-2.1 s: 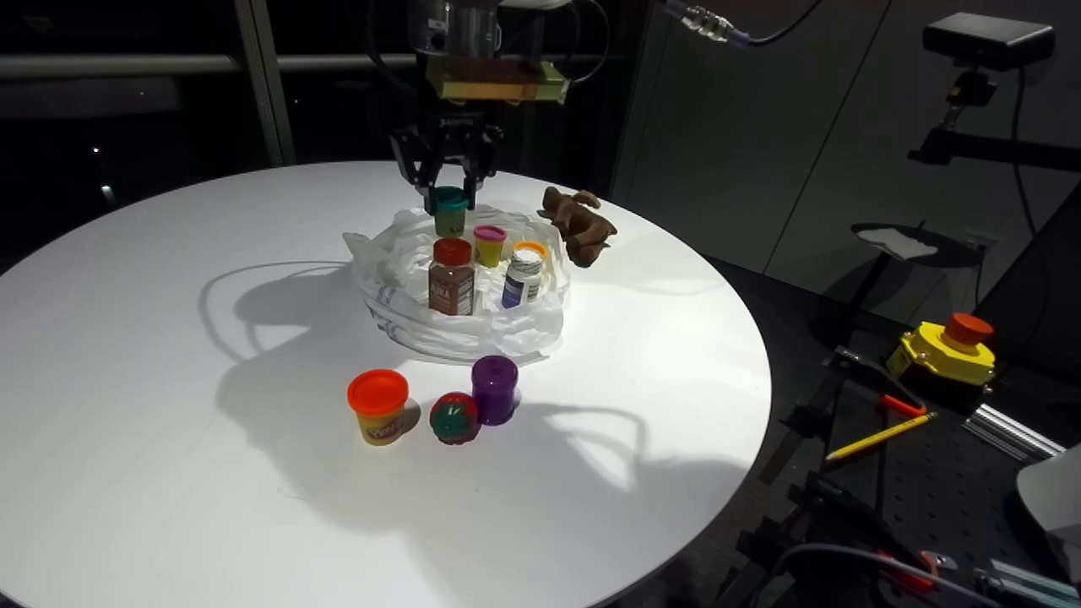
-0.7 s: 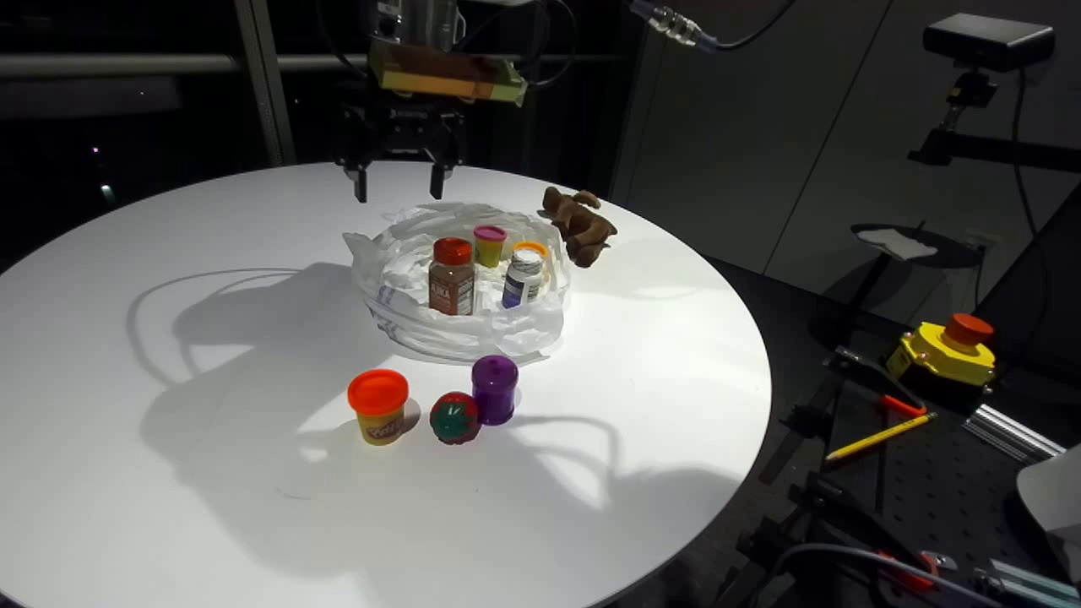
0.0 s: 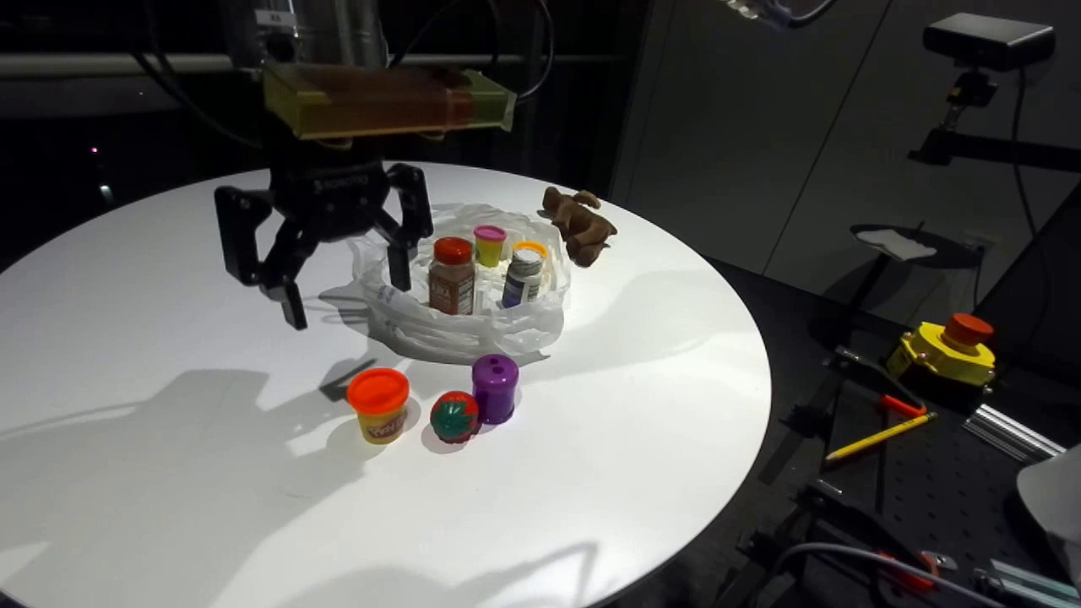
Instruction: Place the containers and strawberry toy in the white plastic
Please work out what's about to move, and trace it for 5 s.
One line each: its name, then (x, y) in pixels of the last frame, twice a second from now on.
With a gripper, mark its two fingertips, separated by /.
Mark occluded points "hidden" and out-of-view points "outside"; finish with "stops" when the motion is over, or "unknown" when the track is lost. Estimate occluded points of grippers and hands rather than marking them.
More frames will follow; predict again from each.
red-lidded yellow Play-Doh tub: (378, 405) (378, 405) (378, 405) (378, 405) (379, 405) (378, 407) (367, 403) (367, 350) (385, 249) (399, 193) (404, 225)
gripper: (398, 285)/(304, 320) (436, 348)/(353, 406) (450, 360)/(383, 418) (446, 366)/(385, 423) (435, 383)/(377, 443) (412, 383)/(351, 443) (389, 396)/(354, 429) (353, 323)/(313, 349) (375, 169)/(333, 181) (430, 195)/(395, 207) (434, 238)/(401, 248)

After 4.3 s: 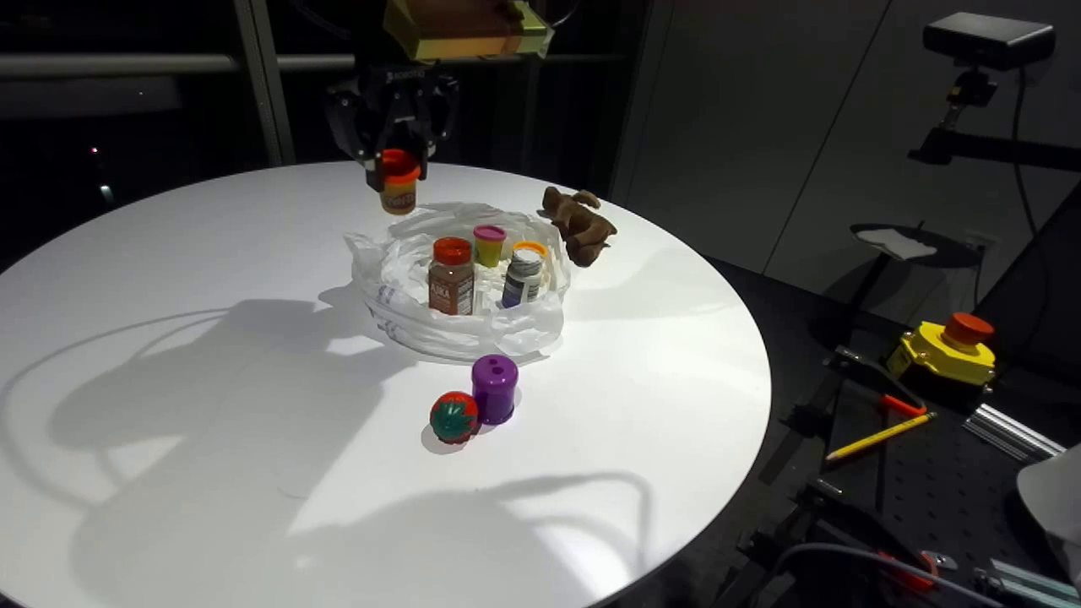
red-lidded yellow Play-Doh tub: (397, 182) (402, 214) (407, 246) (412, 275) stops
gripper: (416, 175)/(379, 186) (438, 230)/(404, 241) (433, 254)/(399, 263) (425, 242)/(366, 255) (398, 175)/(317, 181) (473, 227)/(388, 247) (533, 276)/(450, 300) (544, 301)/(467, 317) (549, 336)/(471, 352) (545, 353)/(467, 370) (537, 378)/(469, 394)

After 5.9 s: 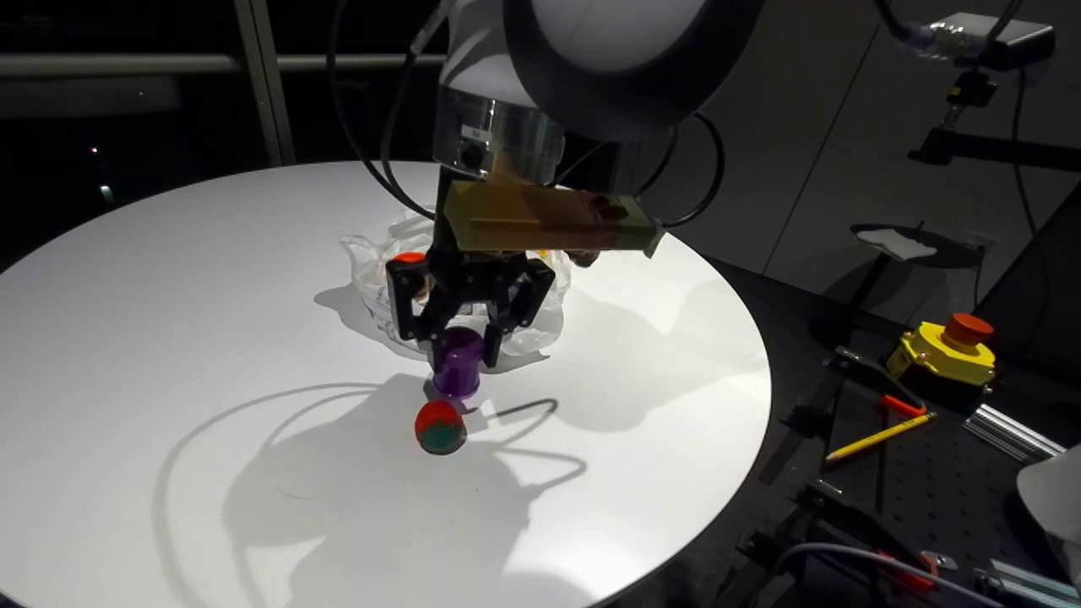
purple container: (458, 361) (444, 254) (473, 189) (487, 199) (502, 209) (494, 241) (490, 266) (490, 281) (490, 289) stops
small orange container: (529, 258) (529, 258) (529, 258) (529, 258) (529, 258) hidden hidden (511, 267) (508, 269) (505, 270) hidden
gripper: (484, 361)/(436, 369) (470, 252)/(422, 253) (495, 186)/(454, 185) (500, 165)/(463, 164) (522, 209)/(489, 209) (517, 246)/(484, 245) (509, 268)/(476, 269) (508, 239)/(456, 238) (469, 133)/(390, 121) (485, 208)/(388, 220) (514, 346)/(425, 392)

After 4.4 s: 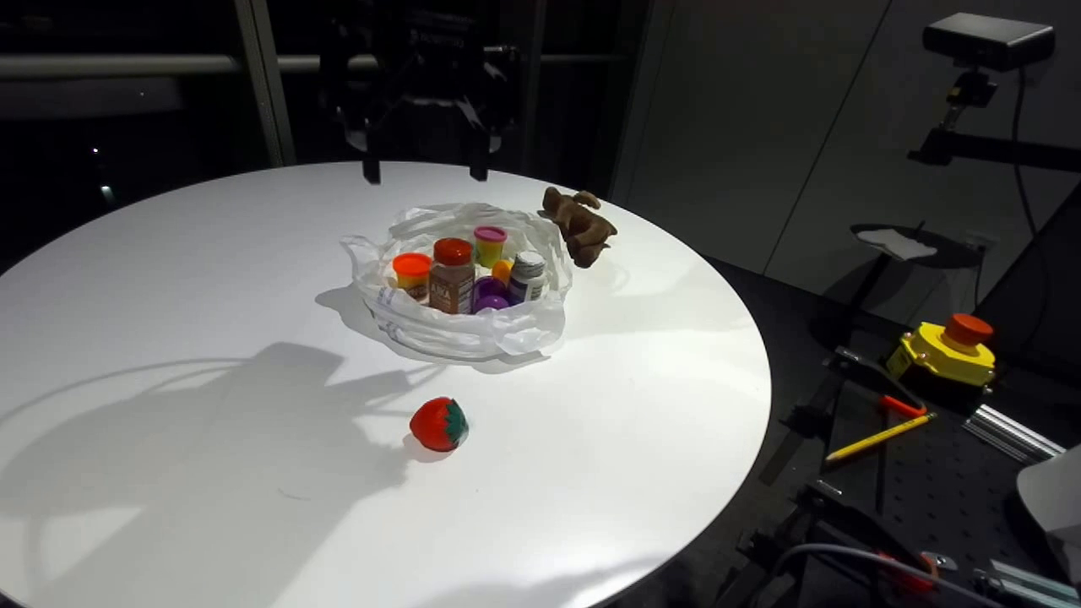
strawberry toy: (439, 424) (439, 424) (439, 424) (439, 424) (439, 425) (435, 424) (395, 333) (381, 251) (425, 200) (467, 183) (498, 203)
gripper: (476, 178)/(380, 182) (514, 323)/(424, 365) (506, 393)/(433, 452) (491, 403)/(428, 463) (482, 403)/(424, 462) (457, 418)/(426, 451) (436, 388)/(405, 415) (388, 195)/(348, 203) (451, 154)/(419, 159) (483, 195)/(454, 202) (523, 209)/(493, 216)

